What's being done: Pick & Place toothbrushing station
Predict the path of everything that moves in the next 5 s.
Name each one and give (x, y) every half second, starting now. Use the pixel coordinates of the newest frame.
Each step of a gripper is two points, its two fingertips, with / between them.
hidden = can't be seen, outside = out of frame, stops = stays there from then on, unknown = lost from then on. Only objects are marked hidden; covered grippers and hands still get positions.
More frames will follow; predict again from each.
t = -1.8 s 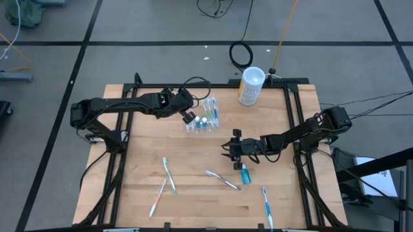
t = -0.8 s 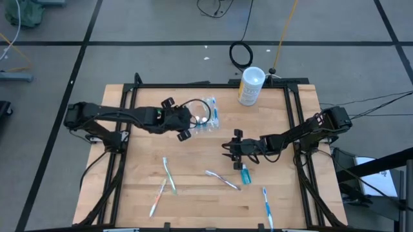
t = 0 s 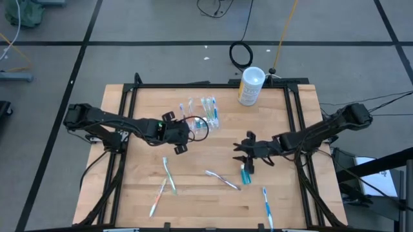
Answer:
blue and white toothbrush: (268, 209) (268, 209) (268, 209) (268, 209) (268, 209) (268, 209) (272, 208) (267, 200) (253, 186) (225, 152) (223, 117)
robot's left gripper: (183, 126)/(186, 134) (189, 125)/(191, 133) (191, 130)/(193, 138) (182, 149)/(185, 156) (180, 149)/(184, 156) (181, 149)/(185, 156) (181, 149)/(185, 156) (181, 149)/(185, 156) (183, 148)/(186, 155) stops
robot's right gripper: (233, 158)/(234, 151) (229, 168)/(230, 161) (243, 171)/(245, 165) (255, 179)/(259, 174) (265, 195)/(269, 191) (264, 195)/(268, 191) (264, 194)/(266, 191) (259, 189)/(260, 186) (248, 175)/(248, 171) (225, 151)/(225, 147) (224, 106)/(225, 103)

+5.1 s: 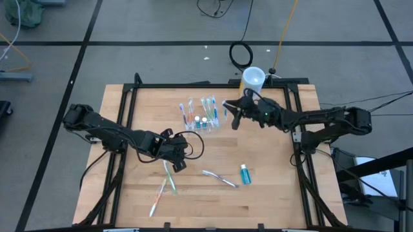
blue and white toothbrush: (225, 111) (221, 108) (219, 111) (216, 107) (214, 117) stops
robot's left gripper: (183, 146)/(186, 153) (183, 146)/(186, 153) (183, 146)/(186, 153) (183, 146)/(186, 153) (185, 146)/(187, 153) (182, 150)/(187, 156) (172, 156)/(178, 159) (174, 155)/(180, 159) (181, 149)/(186, 154) (182, 145)/(187, 150) (183, 143)/(187, 148)
robot's right gripper: (224, 104)/(225, 102) (220, 100)/(221, 98) (219, 103)/(219, 103) (218, 98)/(218, 98) (214, 110)/(214, 110) (216, 116)/(217, 113) (222, 124)/(223, 119) (235, 132)/(237, 127) (240, 163)/(240, 158) (242, 163)/(243, 159) (243, 164)/(245, 160)

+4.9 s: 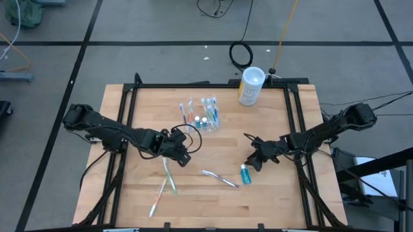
robot's right gripper: (244, 163)/(246, 160) (240, 168)/(243, 165) (241, 171)/(243, 167) (242, 172)/(243, 169) (237, 169)/(238, 167) (234, 172)/(233, 168) (229, 177)/(229, 171) (241, 175)/(243, 170) stops

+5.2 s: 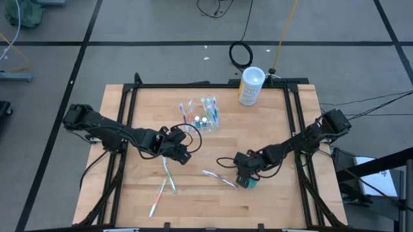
small teal mouthwash bottle: (249, 180) (244, 187) (243, 187) (243, 187) (243, 187) (243, 187) (244, 188) (245, 188) (233, 166) (226, 153) (223, 150)
robot's left gripper: (183, 140)/(188, 145) (183, 140)/(188, 145) (183, 140)/(188, 146) (183, 141)/(188, 146) (184, 140)/(189, 145) (185, 139)/(190, 144) (185, 139)/(190, 145) (185, 139)/(190, 144) (193, 139)/(197, 145) (211, 142)/(214, 148) (222, 141)/(224, 147)
robot's right gripper: (239, 175)/(240, 173) (235, 170)/(235, 168) (237, 177)/(236, 174) (242, 180)/(240, 177) (247, 181)/(242, 175) (250, 183)/(243, 178) (249, 184)/(243, 180) (248, 182)/(245, 180) (237, 162)/(235, 160) (230, 145)/(228, 144) (228, 144)/(226, 143)

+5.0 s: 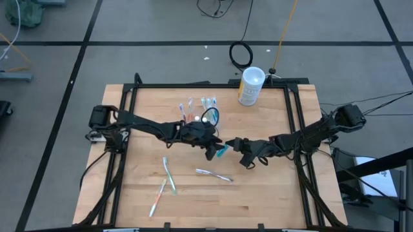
small teal mouthwash bottle: (223, 150) (219, 147) (218, 146) (217, 146) (217, 145) (208, 130) (200, 119) stops
robot's left gripper: (222, 141)/(224, 147) (223, 142)/(225, 147) (221, 141)/(224, 146) (221, 141)/(222, 143) (220, 140)/(221, 143) (212, 125)/(214, 128) (200, 112)/(203, 114) stops
robot's right gripper: (228, 144)/(226, 143) (224, 140)/(223, 140) (223, 140)/(221, 140) (222, 139)/(221, 139) (225, 134)/(223, 131) (234, 124)/(233, 120) (232, 121)/(233, 116) (232, 121)/(233, 116) (230, 124)/(231, 119) stops

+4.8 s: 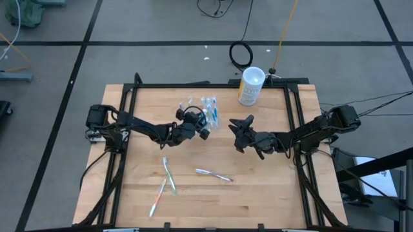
small teal mouthwash bottle: (202, 119) (201, 122) (200, 126) stops
green and white toothbrush: (170, 176) (170, 176) (170, 176) (170, 176) (170, 176) (167, 174) (172, 165) (177, 125) (186, 112) (192, 113) (190, 115)
orange and white toothbrush: (158, 198) (158, 198) (158, 198) (158, 198) (158, 198) (155, 198) (146, 196) (143, 195) stops
robot's left gripper: (202, 114)/(205, 116) (201, 112)/(207, 117) (200, 112)/(207, 117) (188, 137)/(193, 143) (160, 160)/(167, 163) (163, 166)/(169, 169) (175, 157)/(175, 157) (182, 122)/(182, 122) (188, 106)/(189, 107) (195, 110)/(198, 112) (187, 117)/(190, 119)
robot's right gripper: (229, 125)/(230, 120) (229, 125)/(230, 120) (229, 125)/(230, 120) (229, 125)/(230, 120) (229, 125)/(230, 120) (229, 125)/(230, 120) (228, 127)/(229, 122) (228, 127)/(229, 122) (228, 127)/(229, 122) (226, 131)/(227, 125) (220, 149)/(219, 142)

